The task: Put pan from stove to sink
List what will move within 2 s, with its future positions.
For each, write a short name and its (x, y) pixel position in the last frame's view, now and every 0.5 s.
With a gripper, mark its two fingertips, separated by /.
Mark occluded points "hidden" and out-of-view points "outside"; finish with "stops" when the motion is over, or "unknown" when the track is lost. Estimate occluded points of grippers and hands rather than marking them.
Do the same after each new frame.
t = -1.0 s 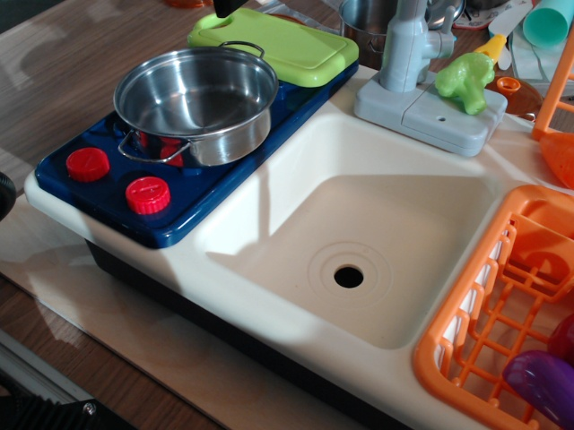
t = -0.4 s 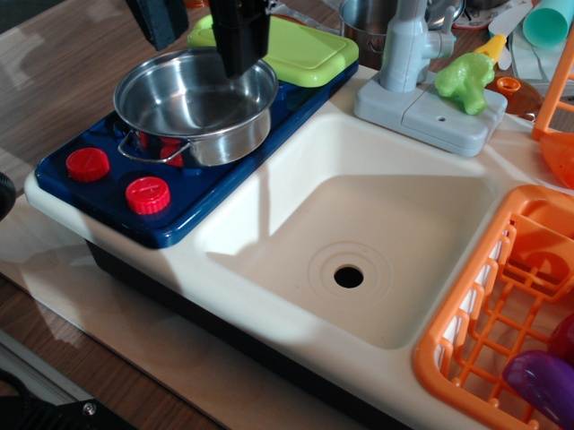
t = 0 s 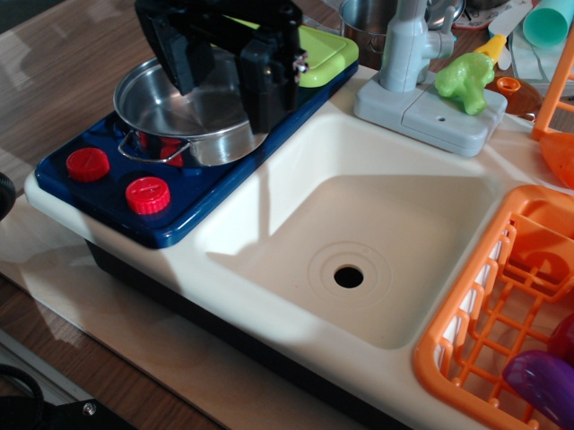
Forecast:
steel pan: (196, 106) (196, 106) (196, 106) (213, 119) (240, 137)
black robot gripper: (185, 94)/(260, 133) (198, 132)/(265, 174) (195, 147)/(260, 190) (240, 169)/(275, 193) (306, 185)/(321, 196)

